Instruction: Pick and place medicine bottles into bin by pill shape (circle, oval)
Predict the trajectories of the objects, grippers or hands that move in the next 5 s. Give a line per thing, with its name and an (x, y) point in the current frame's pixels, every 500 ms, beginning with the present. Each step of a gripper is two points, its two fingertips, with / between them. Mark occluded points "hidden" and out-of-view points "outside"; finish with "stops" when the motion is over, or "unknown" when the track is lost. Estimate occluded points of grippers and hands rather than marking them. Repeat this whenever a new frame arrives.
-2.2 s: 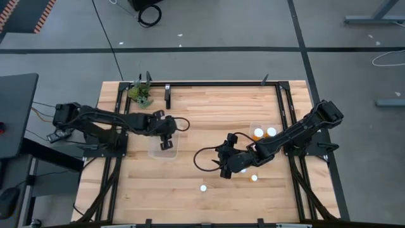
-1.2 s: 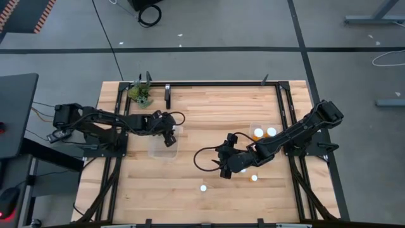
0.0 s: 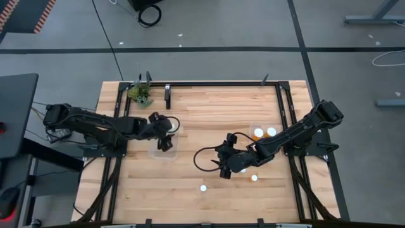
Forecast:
robot's left gripper: (171, 127)/(175, 135) (178, 136)/(181, 145) (185, 147)/(188, 156) (192, 164)/(193, 174) (192, 178)/(192, 188) (195, 182)/(195, 192) (200, 184)/(200, 195) (205, 184)/(205, 195) (206, 185)/(205, 194) (206, 187)/(205, 192) (202, 179)/(202, 185)
robot's right gripper: (212, 160)/(214, 148) (214, 159)/(216, 148) (219, 156)/(221, 144) (227, 146)/(231, 135) (232, 131)/(237, 120) stops

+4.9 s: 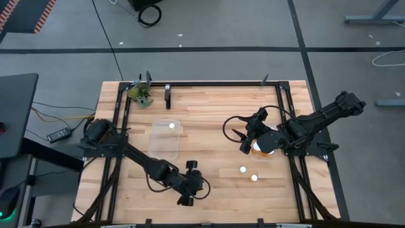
robot's left gripper: (203, 182)/(203, 188) (196, 165)/(196, 171) (189, 153)/(189, 158) (179, 144)/(180, 149) (171, 142)/(172, 147) (172, 141)/(173, 146) (174, 145)/(174, 150) (174, 146)/(174, 153) (174, 145)/(174, 154) (177, 142)/(177, 150) (182, 144)/(183, 152)
robot's right gripper: (233, 129)/(239, 119) (233, 129)/(238, 119) (233, 130)/(239, 119) (233, 130)/(239, 119) (233, 130)/(239, 119) (233, 130)/(239, 119) (233, 130)/(239, 119) (233, 130)/(239, 119) (233, 130)/(239, 119) (233, 130)/(239, 119) (233, 138)/(238, 127)

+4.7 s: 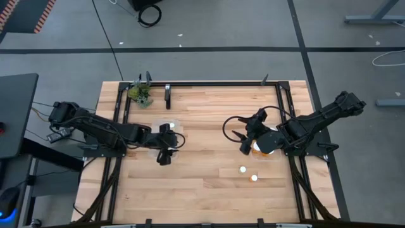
robot's left gripper: (178, 143)/(179, 151) (186, 146)/(186, 153) (187, 149)/(187, 156) (187, 149)/(187, 156) (186, 149)/(186, 156) (186, 150)/(186, 157) (183, 159)/(182, 166) (180, 168)/(177, 175) stops
robot's right gripper: (233, 131)/(238, 120) (234, 143)/(238, 133) (232, 158)/(235, 148) (236, 168)/(238, 158) (238, 173)/(239, 163) (240, 174)/(242, 163) (242, 174)/(243, 165) (242, 173)/(243, 166) (243, 173)/(244, 167) (238, 173)/(240, 167) (230, 168)/(231, 163)

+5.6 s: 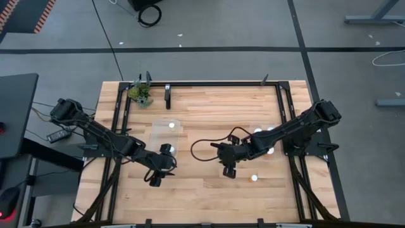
robot's left gripper: (176, 168)/(174, 175) (176, 168)/(174, 175) (175, 167)/(173, 175) (172, 167)/(170, 175) (172, 167)/(170, 175) (172, 167)/(170, 175) (172, 167)/(170, 175) (177, 165)/(176, 172) (179, 159)/(179, 166) (184, 153)/(185, 160) (187, 147)/(187, 154)
robot's right gripper: (220, 162)/(221, 157) (215, 160)/(216, 154) (203, 153)/(204, 147) (203, 155)/(203, 149) (205, 158)/(205, 153) (208, 161)/(208, 155) (208, 162)/(208, 154) (206, 161)/(206, 150) (204, 158)/(203, 146) (207, 151)/(207, 139) (215, 142)/(215, 130)

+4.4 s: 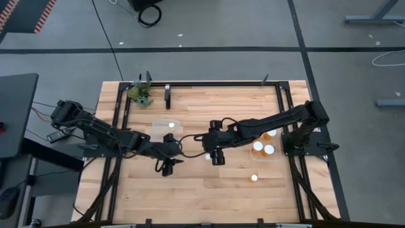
small white-capped medicine bottle: (208, 158) (208, 158) (208, 158) (208, 158) (208, 158) (208, 158) (208, 158) (208, 158) (208, 158) (206, 155) (201, 151)
robot's left gripper: (184, 155)/(184, 162) (185, 150)/(186, 157) (192, 141)/(194, 147) (200, 148)/(201, 155) (202, 154)/(203, 163) (208, 153)/(208, 163) (209, 154)/(209, 163) (210, 156)/(210, 161) (210, 156)/(210, 161) (209, 153)/(208, 158) (204, 147)/(203, 153)
robot's right gripper: (206, 152)/(206, 140) (213, 145)/(213, 133) (224, 136)/(225, 125) (226, 134)/(228, 122) stops

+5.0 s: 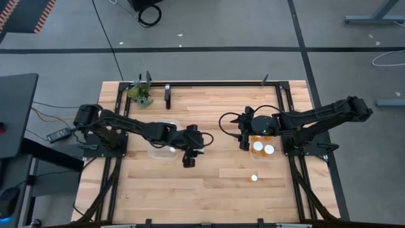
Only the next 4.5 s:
small white-capped medicine bottle: (201, 151) hidden hidden hidden hidden (168, 139) stops
robot's left gripper: (204, 147)/(203, 153) (197, 143)/(197, 148) (187, 135)/(188, 140) (181, 133)/(181, 139) (173, 132)/(174, 137) (170, 135)/(171, 140) (170, 136)/(170, 141) (169, 136)/(170, 142) (169, 135)/(171, 143) (168, 133)/(170, 143)

